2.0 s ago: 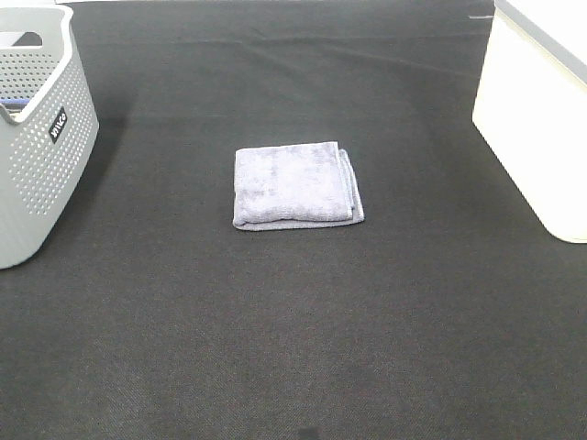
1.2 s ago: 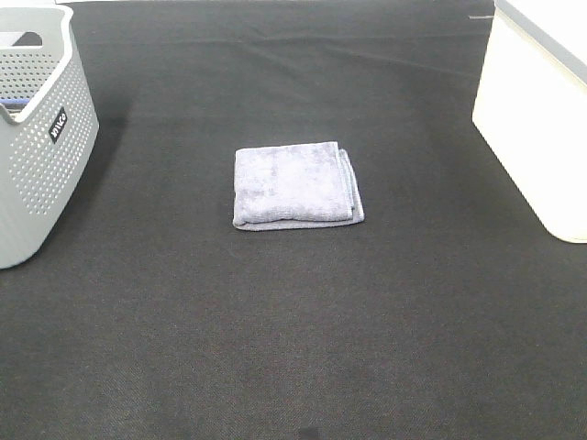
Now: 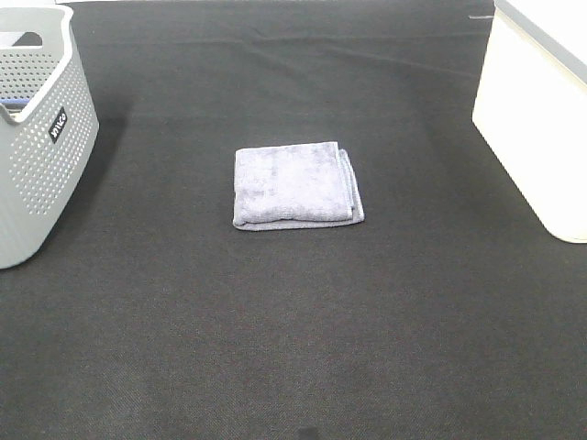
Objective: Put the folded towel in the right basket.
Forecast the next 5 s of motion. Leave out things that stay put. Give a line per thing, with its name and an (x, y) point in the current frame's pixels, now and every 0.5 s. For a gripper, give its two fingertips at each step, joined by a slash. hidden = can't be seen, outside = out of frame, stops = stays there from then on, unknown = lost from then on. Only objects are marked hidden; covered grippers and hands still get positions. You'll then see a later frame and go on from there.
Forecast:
black robot gripper: outside outside outside outside outside outside outside outside outside (419, 52)/(473, 54) (359, 131)/(405, 141)

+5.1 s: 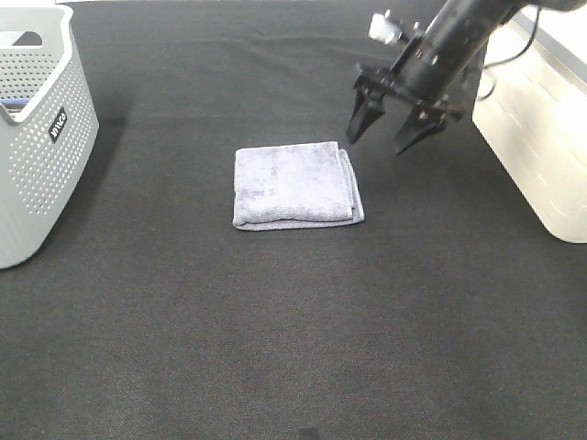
folded lavender towel: (297, 186) (297, 186) (297, 186) (297, 186) (308, 170) (344, 117) hidden hidden hidden hidden hidden
black robot gripper: (351, 142)/(396, 153) (337, 160)/(378, 170) (330, 177)/(369, 186) (322, 182)/(348, 185) (332, 166)/(338, 166) (347, 89)/(351, 89) outside outside outside outside outside

